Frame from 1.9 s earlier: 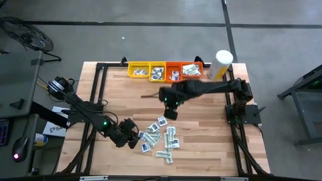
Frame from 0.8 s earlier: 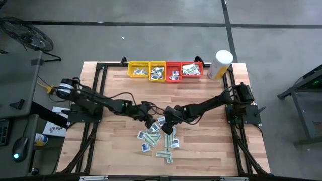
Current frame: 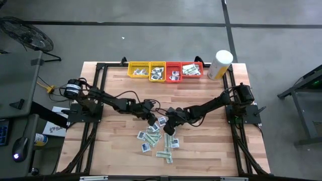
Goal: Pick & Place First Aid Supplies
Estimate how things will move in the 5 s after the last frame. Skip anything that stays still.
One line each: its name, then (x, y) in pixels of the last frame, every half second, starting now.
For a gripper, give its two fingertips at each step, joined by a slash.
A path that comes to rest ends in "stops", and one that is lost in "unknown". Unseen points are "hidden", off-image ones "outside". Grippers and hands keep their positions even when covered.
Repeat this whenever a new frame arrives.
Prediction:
square white and blue packet: (163, 121) (162, 121) (161, 122) (161, 122) (161, 122) (160, 122) (161, 116) (163, 106) (164, 96) (162, 78) (161, 67)
robot's left gripper: (155, 116)/(158, 119) (155, 116)/(158, 118) (156, 117)/(160, 119) (156, 121)/(159, 122) (157, 120)/(160, 121) (158, 120)/(160, 120) (159, 120)/(159, 120) (161, 118)/(161, 118) (162, 95)/(162, 95) (157, 71)/(157, 71) (159, 65)/(159, 65)
robot's right gripper: (165, 123)/(165, 123) (166, 124)/(166, 124) (167, 124)/(167, 124) (167, 124)/(167, 124) (167, 124)/(167, 124) (166, 124)/(166, 124) (166, 124)/(166, 124) (172, 115)/(172, 115) (181, 97)/(181, 97) (183, 89)/(183, 89) (184, 87)/(184, 87)

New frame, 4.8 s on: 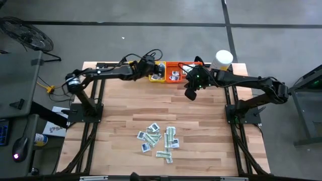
square white and blue packet: (162, 67) (160, 68) (159, 69) (158, 70) (156, 68) (153, 67) stops
robot's left gripper: (159, 66)/(159, 66) (155, 67)/(155, 67) (153, 65)/(153, 65) (152, 64)/(154, 65) (160, 71)/(162, 72) (160, 95)/(162, 97) (155, 117)/(156, 120) (149, 130)/(151, 133) (146, 131)/(148, 135) stops
robot's right gripper: (184, 87)/(184, 87) (184, 87)/(184, 87) (185, 85)/(185, 85) (185, 85)/(185, 85) (184, 87)/(184, 87) (183, 104)/(183, 104) (180, 121)/(180, 121) (175, 137)/(175, 135) (168, 133)/(168, 128) stops

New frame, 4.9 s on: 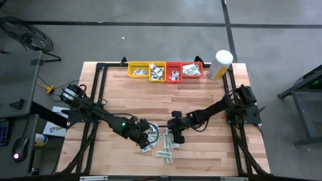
long wrapped bandage: (171, 134) (172, 126) (174, 118) (178, 107) (188, 82) (192, 67) (190, 69) (191, 69) (191, 69) hidden (192, 69)
robot's left gripper: (146, 131)/(147, 134) (146, 131)/(148, 134) (146, 131)/(148, 134) (148, 128)/(150, 132) (152, 118)/(155, 121) (155, 106)/(157, 109) (154, 102)/(157, 105) (154, 102)/(157, 104) (154, 103)/(157, 105) (154, 106)/(156, 109) (153, 117)/(155, 120)
robot's right gripper: (169, 132)/(169, 128) (169, 131)/(169, 130) (167, 126)/(167, 126) (178, 103)/(178, 103) (187, 80)/(187, 80) (193, 62)/(193, 62) (190, 63)/(190, 63) (191, 63)/(192, 63) (191, 63)/(194, 60) (184, 66)/(186, 63) (181, 97)/(182, 93)

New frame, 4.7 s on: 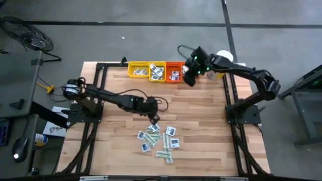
square white and blue packet: (171, 131) (171, 131) (171, 131) (171, 131) (171, 131) (171, 131) (171, 131) (171, 131) hidden (162, 86) (158, 69)
robot's left gripper: (154, 110)/(156, 113) (153, 121)/(154, 124) (149, 128)/(150, 132) (145, 131)/(147, 135) (144, 132)/(146, 135) (144, 131)/(145, 135) (144, 131)/(145, 134) (144, 131)/(146, 134) (145, 125)/(147, 129) (144, 115)/(147, 118) (145, 108)/(148, 110)
robot's right gripper: (182, 78)/(184, 74) (181, 107)/(181, 102) (176, 122)/(175, 116) (177, 136)/(173, 130) (174, 134)/(170, 129) (175, 134)/(171, 130) (179, 134)/(178, 132) (176, 130)/(175, 130) (170, 112)/(170, 112) (163, 87)/(163, 87) (156, 72)/(156, 72)

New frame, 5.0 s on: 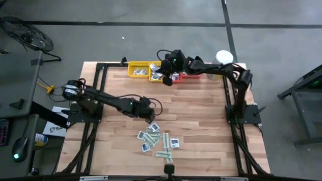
robot's left gripper: (145, 108)/(148, 110) (144, 108)/(147, 110) (144, 108)/(147, 110) (145, 110)/(147, 112) (146, 118)/(148, 121) (145, 121)/(147, 124) (146, 122)/(148, 125) (142, 125)/(144, 127) (145, 124)/(146, 126) (146, 122)/(149, 124) (148, 120)/(150, 122)
robot's right gripper: (156, 72)/(156, 72) (158, 71)/(158, 71) (158, 73)/(158, 71) (168, 76)/(168, 73) (176, 95)/(176, 93) (167, 115)/(167, 115) (162, 124)/(162, 124) (156, 128)/(156, 128) (157, 128)/(157, 128) (157, 125)/(157, 125) (157, 125)/(157, 125)

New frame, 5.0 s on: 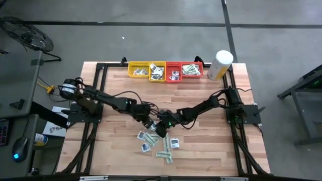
square white and blue packet: (153, 126) (153, 125) (154, 121) (155, 117) (156, 114) (154, 88) (154, 67) (158, 67) stops
robot's left gripper: (148, 120)/(150, 122) (149, 124)/(151, 126) (151, 125)/(151, 125) (151, 124)/(151, 124) (154, 113)/(154, 113) (150, 83)/(150, 83) (151, 67)/(151, 67) (155, 68)/(155, 68) (154, 70)/(157, 70) (153, 75)/(156, 78) (145, 97)/(148, 100)
robot's right gripper: (157, 125)/(157, 125) (157, 125)/(157, 125) (157, 126)/(157, 126) (158, 126)/(158, 126) (167, 115)/(167, 115) (173, 100)/(173, 100) (175, 92)/(175, 92) (178, 89)/(178, 89) (179, 91)/(179, 91) (180, 105)/(180, 105) (181, 128)/(181, 128)

